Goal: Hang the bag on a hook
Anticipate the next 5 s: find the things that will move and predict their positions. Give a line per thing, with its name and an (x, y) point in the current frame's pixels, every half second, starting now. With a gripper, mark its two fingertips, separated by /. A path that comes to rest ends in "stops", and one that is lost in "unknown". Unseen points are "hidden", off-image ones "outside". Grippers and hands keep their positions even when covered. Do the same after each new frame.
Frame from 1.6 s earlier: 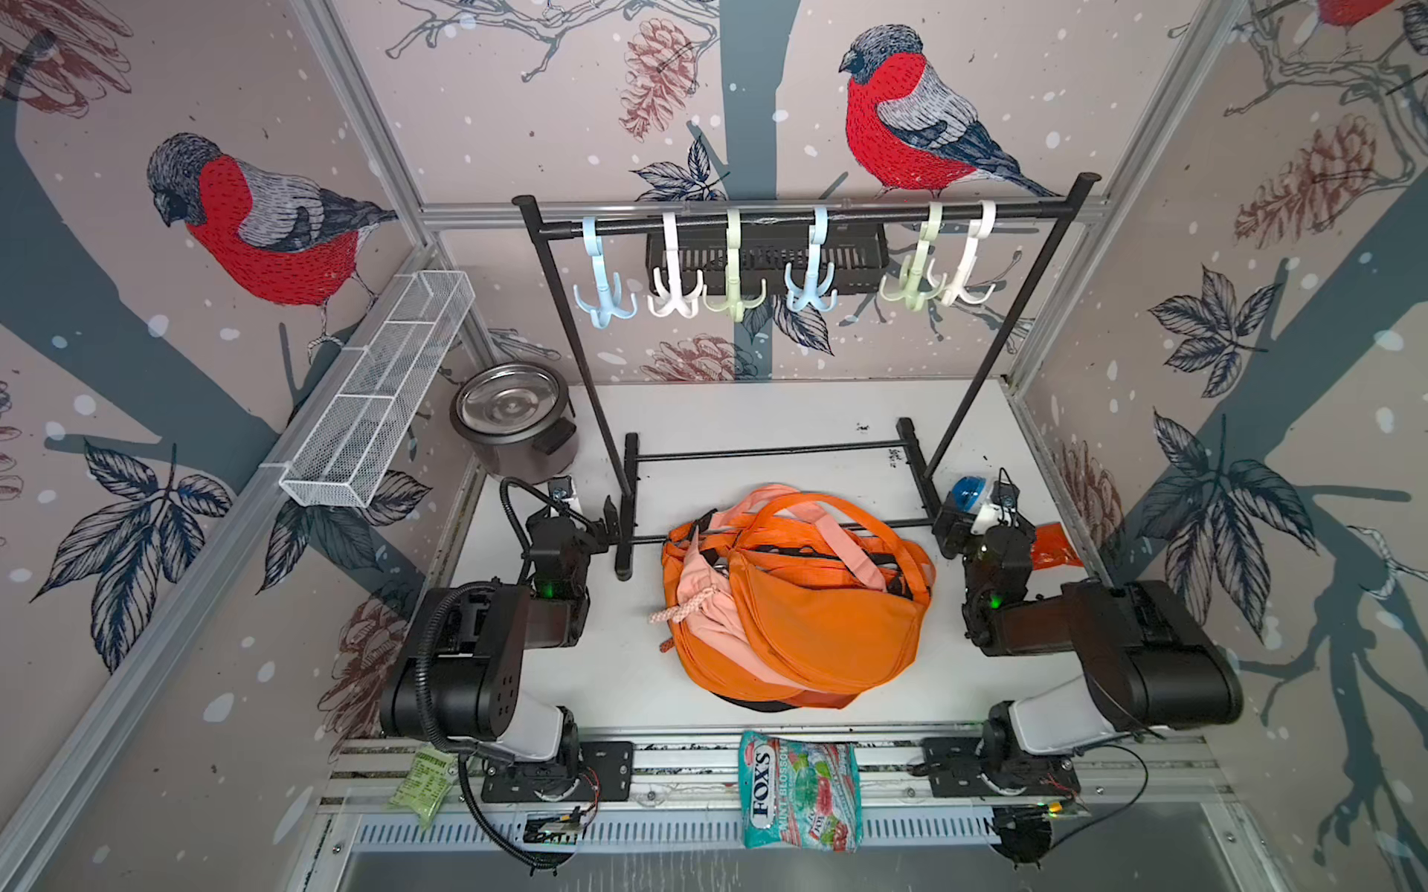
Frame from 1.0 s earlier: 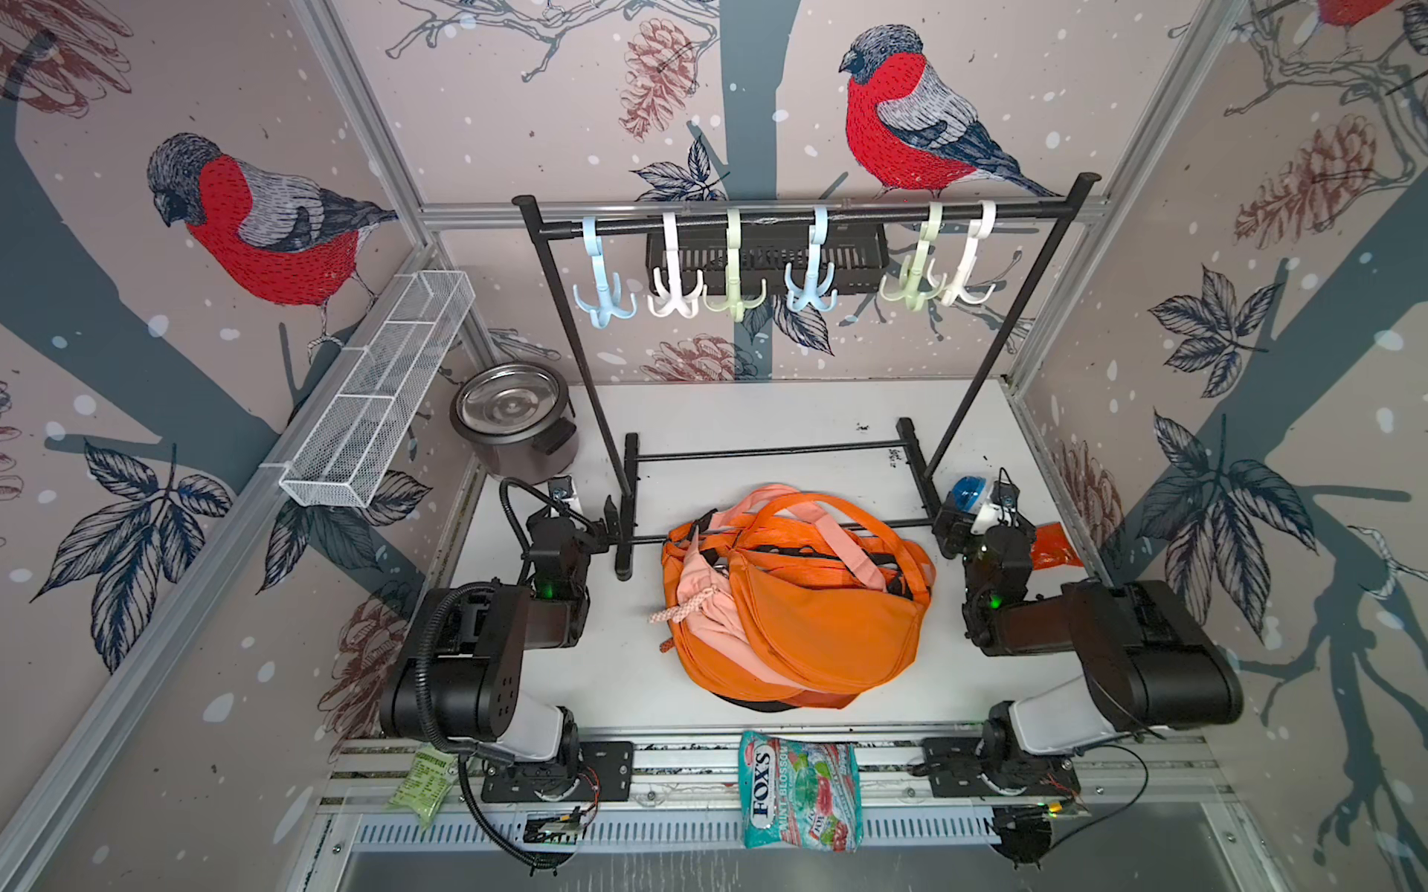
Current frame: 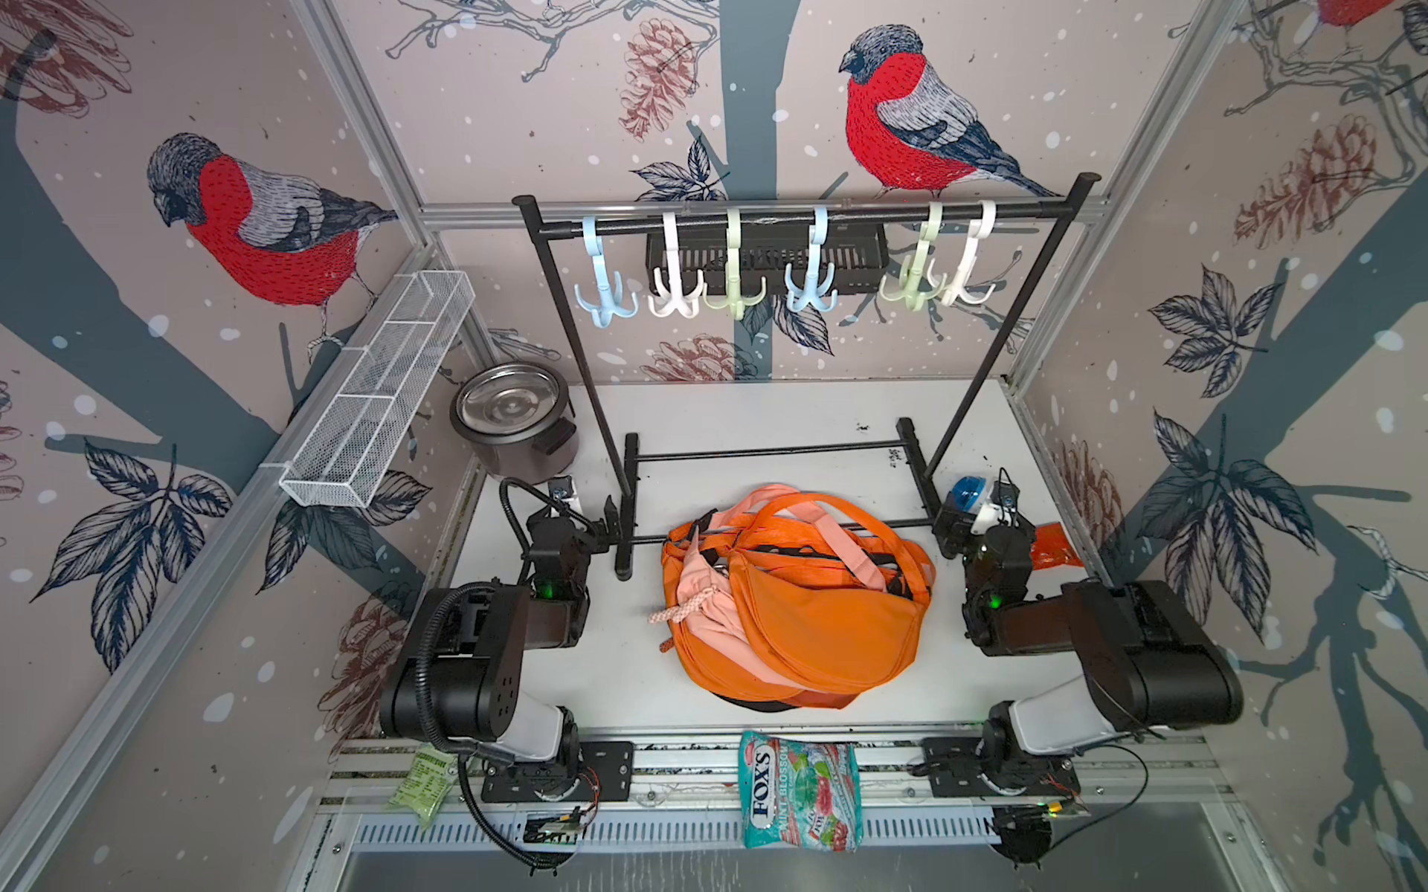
orange sling bag: (821, 611) (821, 611) (821, 611) (821, 611) (821, 607) (817, 557) (833, 528) (844, 516) (830, 510) (800, 514) (778, 523)
robot's left gripper: (554, 504)/(608, 499) (557, 479)/(610, 474) (603, 481)/(656, 474) (627, 519)/(674, 514) (628, 518)/(674, 513) (693, 506)/(734, 507) (788, 501)/(829, 507) (844, 495)/(848, 496) (827, 492)/(830, 494) (786, 497)/(789, 501) (757, 511)/(760, 515)
robot's right gripper: (951, 496)/(1008, 510) (949, 458)/(1013, 469) (866, 483)/(918, 479) (754, 676)/(791, 615) (779, 665)/(793, 644) (814, 586)/(819, 582) (836, 544)/(841, 541) (828, 546)/(842, 538) (849, 558)/(905, 511) (882, 493)/(950, 468) (844, 517)/(889, 479)

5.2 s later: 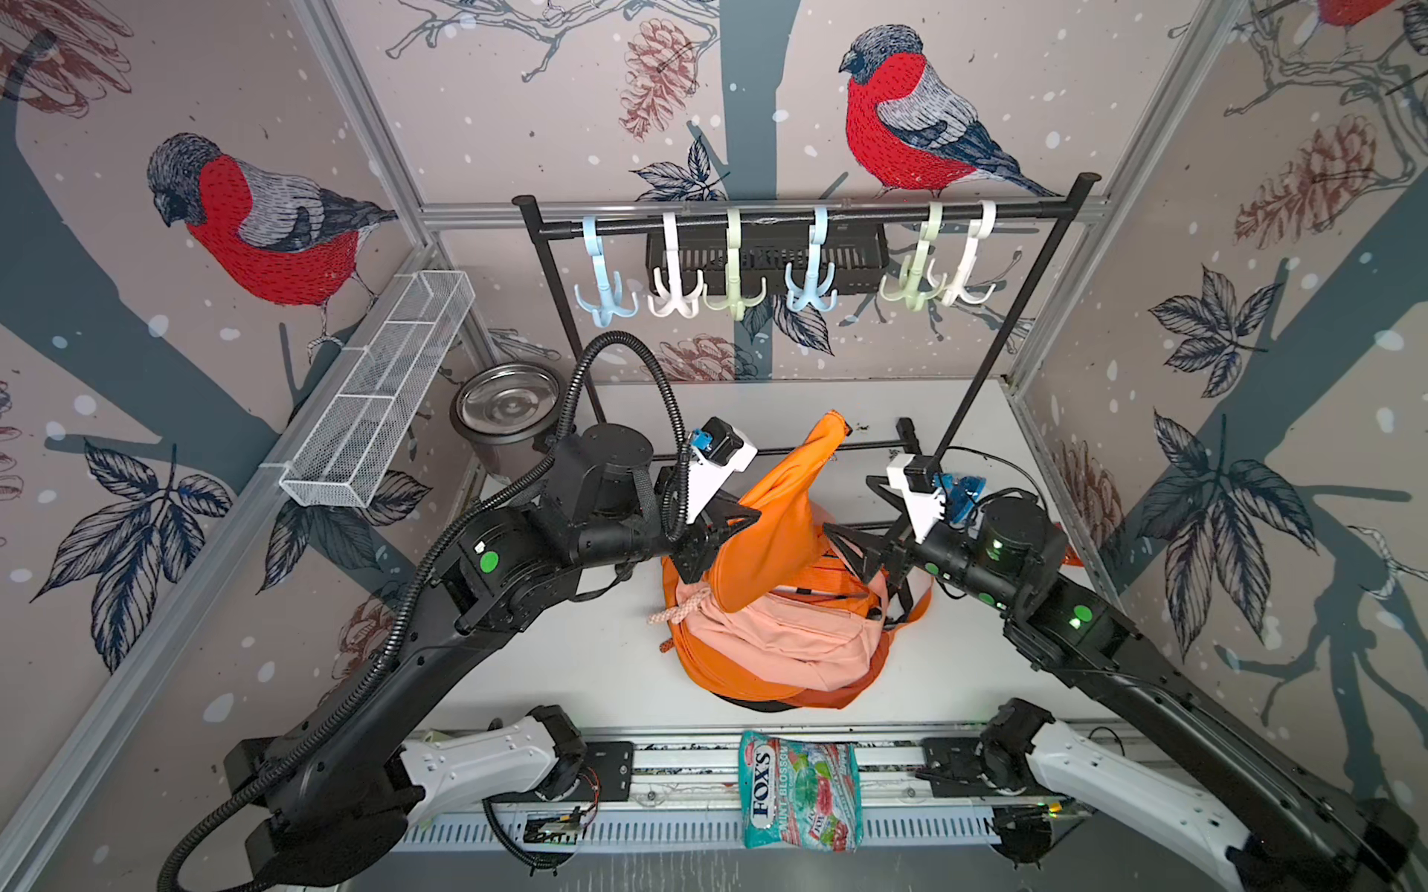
orange sling bag: (772, 526) (765, 531) (762, 538) (764, 541) (784, 533) (829, 512) (887, 475) (910, 458) stops
robot's left gripper: (755, 512)/(758, 516) (750, 517)/(753, 521) (745, 527)/(748, 531) (739, 527)/(742, 532) (747, 527)/(750, 531) (791, 498)/(793, 502) (855, 463)/(858, 466) (886, 439)/(889, 442) (890, 452)/(893, 453) (890, 451)/(893, 453) (886, 436)/(889, 437)
robot's right gripper: (826, 525)/(866, 481) (801, 495)/(843, 455) (795, 474)/(830, 441) (822, 455)/(828, 451) (911, 411)/(914, 411) (971, 372)/(974, 372) (1017, 312)/(1019, 312) (1006, 274)/(1009, 275) (972, 310)/(979, 310) (965, 345)/(983, 345) (985, 324)/(998, 324)

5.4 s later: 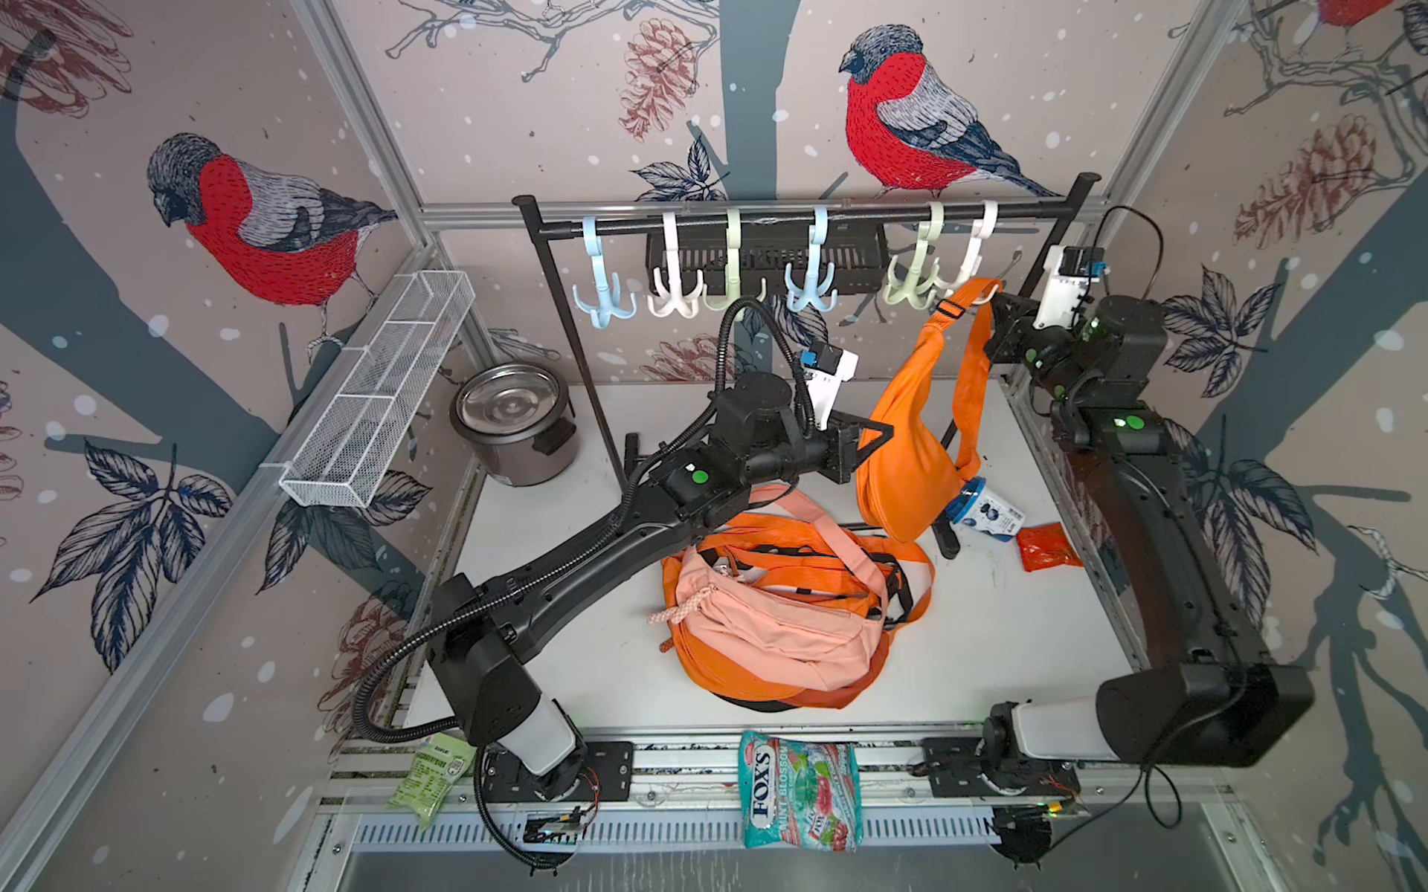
orange sling bag: (917, 446) (915, 457) (937, 457) (959, 458) (958, 449) (945, 433) stops
pink sling bag: (776, 611) (776, 611) (776, 611) (776, 611) (776, 611) (776, 611) (776, 611) (776, 611) (776, 610) (774, 594) (797, 524)
white plastic hook: (968, 259) (966, 261) (971, 262) (986, 263) (1005, 261) stops
blue and white cup: (984, 508) (984, 508) (984, 508) (985, 508) (982, 496) (987, 479) (1002, 473) stops
robot's left gripper: (889, 430)/(892, 431) (891, 448)/(894, 448) (900, 452)/(904, 453) (945, 448)/(948, 449) (943, 451)/(957, 455) (873, 445)/(908, 456) (805, 451)/(839, 465) (723, 469)/(758, 479) (678, 512)/(712, 516) (667, 504)/(700, 509) (686, 500)/(717, 508)
robot's right gripper: (993, 297)/(996, 297) (984, 307)/(994, 307) (1002, 352)/(1030, 356) (1030, 374)/(1066, 380) (1022, 390)/(1063, 395) (945, 428)/(994, 420) (885, 478)/(930, 458) (808, 565)/(846, 523) (773, 671)/(794, 619) (773, 643)/(775, 640) (824, 538)/(827, 535)

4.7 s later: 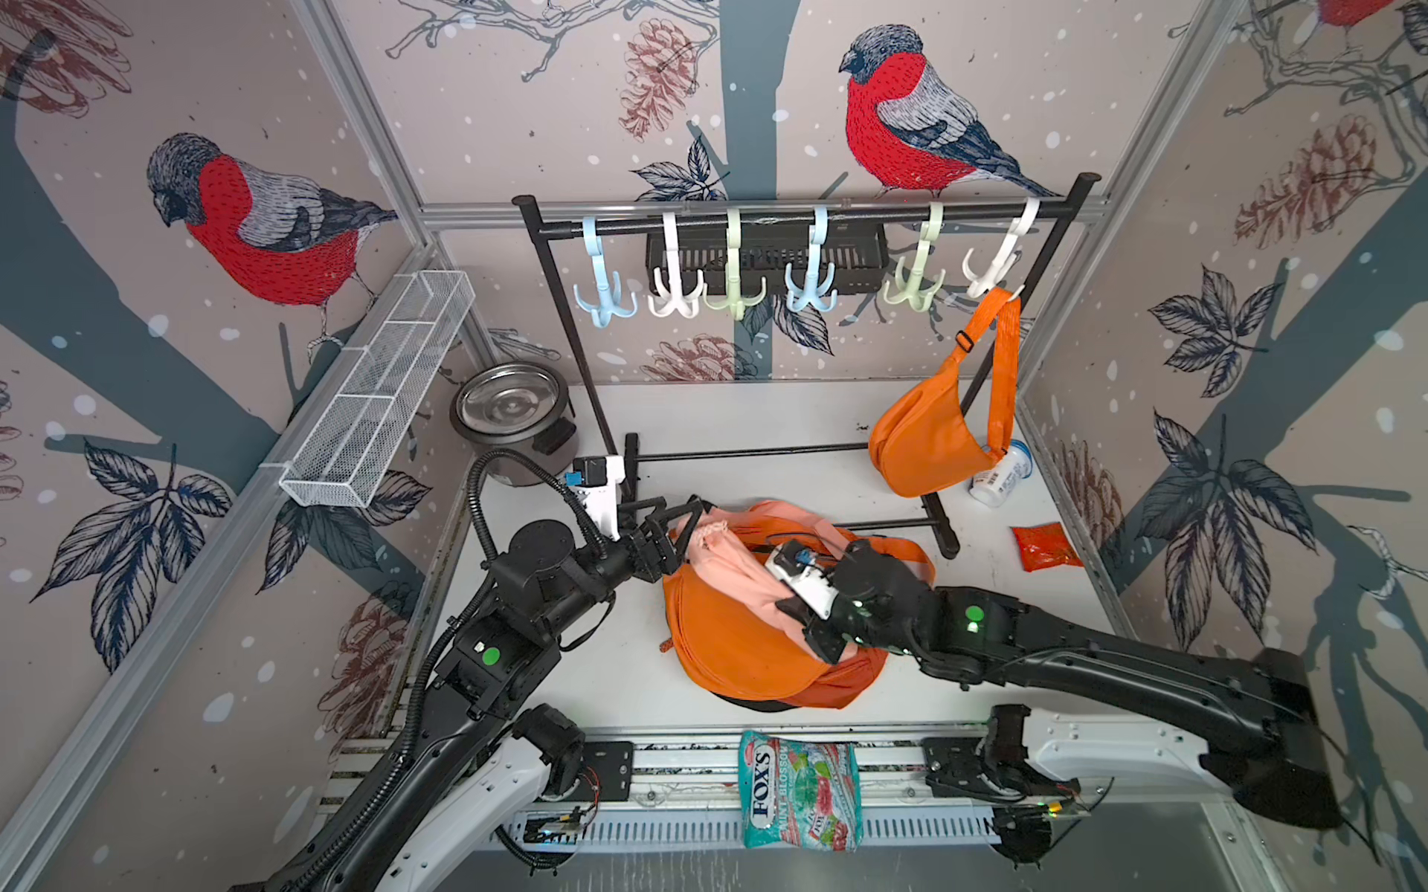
pink sling bag: (772, 573) (814, 491) (799, 495) (797, 505) (787, 510) (777, 513) (773, 519) (775, 522) (783, 524) (797, 492) (814, 456)
robot's left gripper: (665, 500)/(699, 506) (731, 516)/(760, 527) (797, 496)/(826, 506) (810, 479)/(814, 481) (790, 477)/(793, 479) (782, 483)/(785, 486) (775, 488)/(778, 491) (768, 496)/(771, 499) (759, 527)/(762, 530) (764, 503)/(767, 507) (788, 475)/(790, 479)
robot's right gripper: (780, 604)/(782, 600) (828, 527)/(831, 524) (798, 538)/(802, 535) (792, 552)/(824, 522) (888, 495)/(935, 483) (836, 526)/(871, 507) (813, 524)/(840, 505) (811, 509)/(812, 508) (882, 442)/(883, 442) (945, 350)/(947, 351) (956, 295)/(958, 295)

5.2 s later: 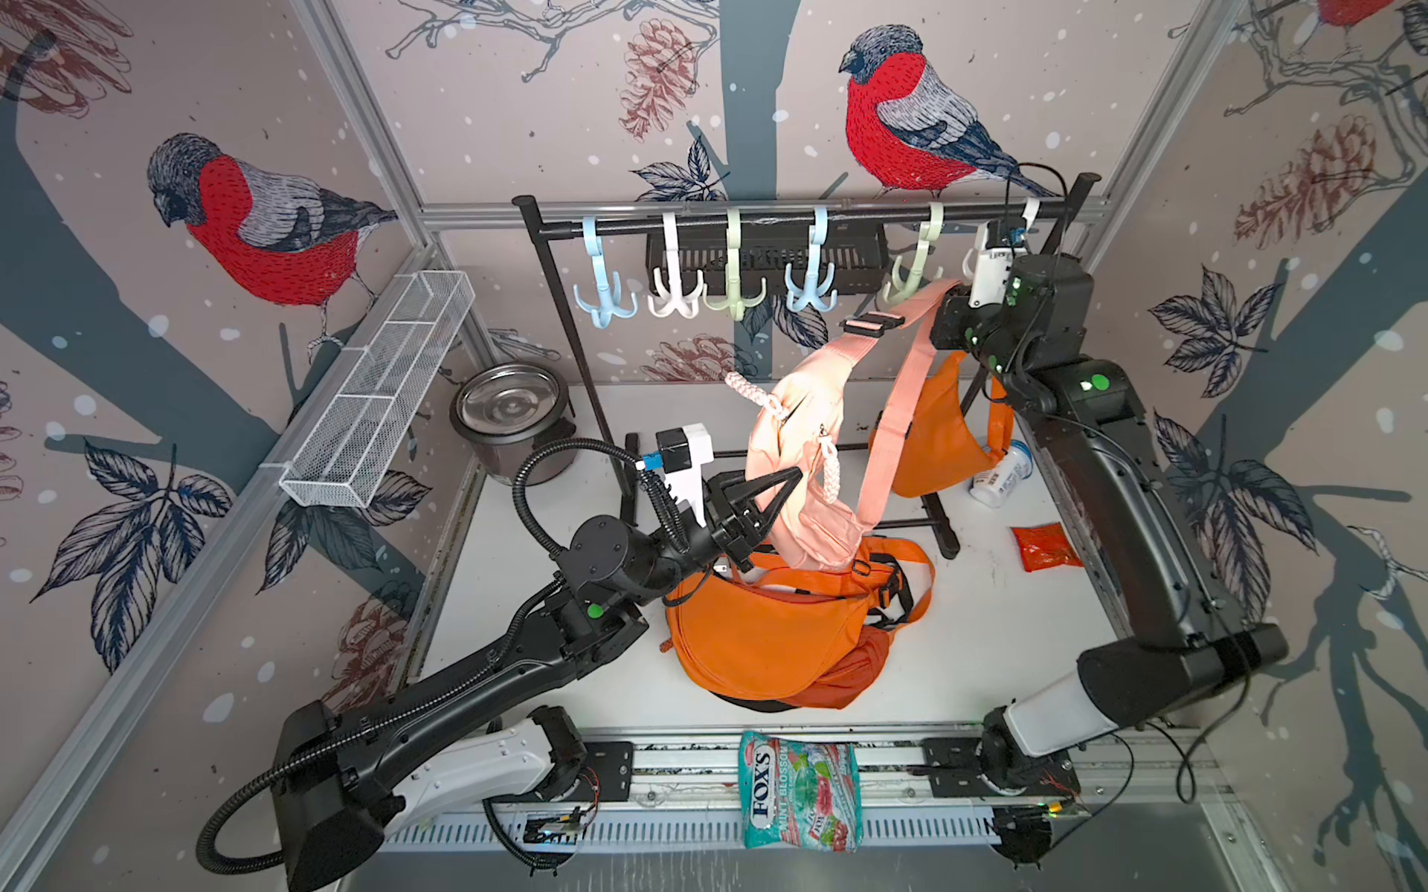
pink sling bag: (819, 446) (824, 467) (848, 453) (897, 388) (873, 412) (862, 405) (855, 390) (861, 399) (875, 409) stops
bright orange crescent bag: (785, 611) (785, 611) (785, 611) (785, 611) (785, 611) (785, 611) (785, 611) (784, 609) (781, 593) (787, 555) (810, 510)
robot's left gripper: (796, 468)/(799, 472) (802, 477)/(805, 479) (802, 498)/(821, 511) (782, 495)/(812, 514) (754, 492)/(788, 511) (706, 495)/(743, 500) (661, 517)/(695, 509) (652, 513)/(686, 509) (645, 511)/(679, 508) (664, 499)/(697, 502) (770, 512)/(801, 525)
robot's right gripper: (949, 291)/(951, 291) (929, 331)/(931, 331) (935, 351)/(951, 351) (939, 365)/(964, 364) (907, 400)/(949, 394) (803, 539)/(842, 497) (763, 685)/(787, 623) (738, 707)/(760, 645) (745, 677)/(746, 674) (784, 595)/(786, 592) (820, 544)/(823, 542)

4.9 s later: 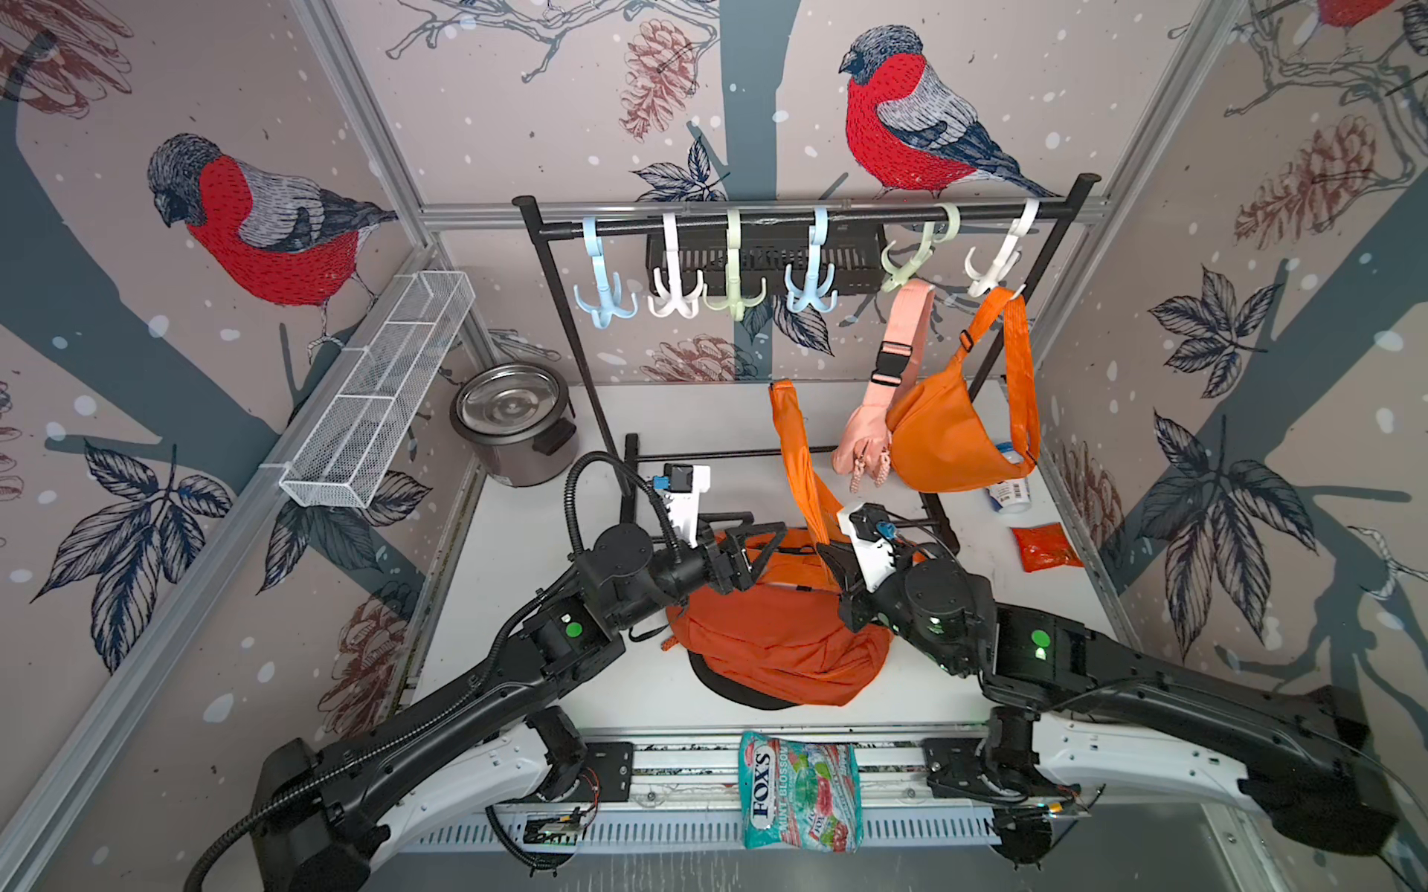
bright orange crescent bag: (812, 511) (801, 506) (798, 508) (788, 512) (775, 519) (771, 527) (767, 531) (763, 535) (743, 512) (742, 491) (754, 491)
robot's left gripper: (752, 515)/(783, 526) (801, 506)/(833, 519) (802, 506)/(805, 508) (758, 521)/(761, 524) (752, 537)/(754, 542) (751, 548)/(753, 552) (741, 555)/(743, 559) (735, 558)/(737, 563) (714, 541)/(717, 544) (714, 526)/(717, 529) (726, 533)/(729, 536)
robot's right gripper: (819, 545)/(822, 543) (808, 552)/(811, 550) (799, 565)/(819, 545) (874, 516)/(925, 494) (834, 516)/(881, 486) (823, 491)/(865, 460) (833, 460)/(847, 450) (844, 454)/(846, 453) (876, 397)/(878, 396) (883, 296)/(885, 296) (844, 273)/(846, 273)

